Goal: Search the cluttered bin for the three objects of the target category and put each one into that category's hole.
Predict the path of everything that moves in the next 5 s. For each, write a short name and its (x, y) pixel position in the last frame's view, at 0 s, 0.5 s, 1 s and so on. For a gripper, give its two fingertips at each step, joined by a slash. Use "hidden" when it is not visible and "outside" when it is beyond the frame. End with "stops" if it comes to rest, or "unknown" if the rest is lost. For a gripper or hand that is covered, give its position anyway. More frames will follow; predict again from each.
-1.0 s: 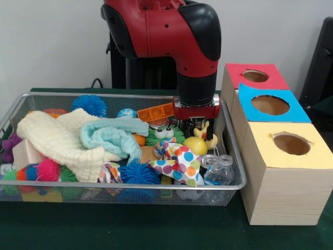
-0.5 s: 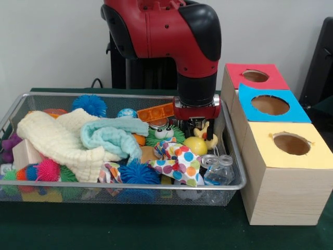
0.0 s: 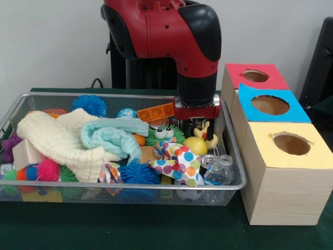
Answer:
gripper: (204, 138)/(188, 140) (205, 138)/(188, 140) (207, 138)/(190, 140) (205, 139)/(193, 140) (202, 139)/(202, 139) (203, 139)/(200, 140) (208, 139)/(191, 140) (208, 139)/(192, 140) (207, 142)/(191, 143) (204, 143)/(204, 143) (204, 139)/(204, 139)

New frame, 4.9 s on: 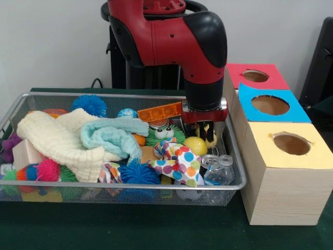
small yellow plush toy: (207, 136) (202, 126) (206, 135) stops
gripper: (204, 141)/(204, 141) (200, 111)/(200, 111) (186, 86)/(186, 86) (181, 79)/(181, 79) (196, 83)/(175, 83) (218, 103)/(198, 103) (227, 125)/(208, 126) (213, 126)/(194, 126) (207, 128)/(188, 127) (206, 136)/(188, 136) (206, 140)/(188, 140)

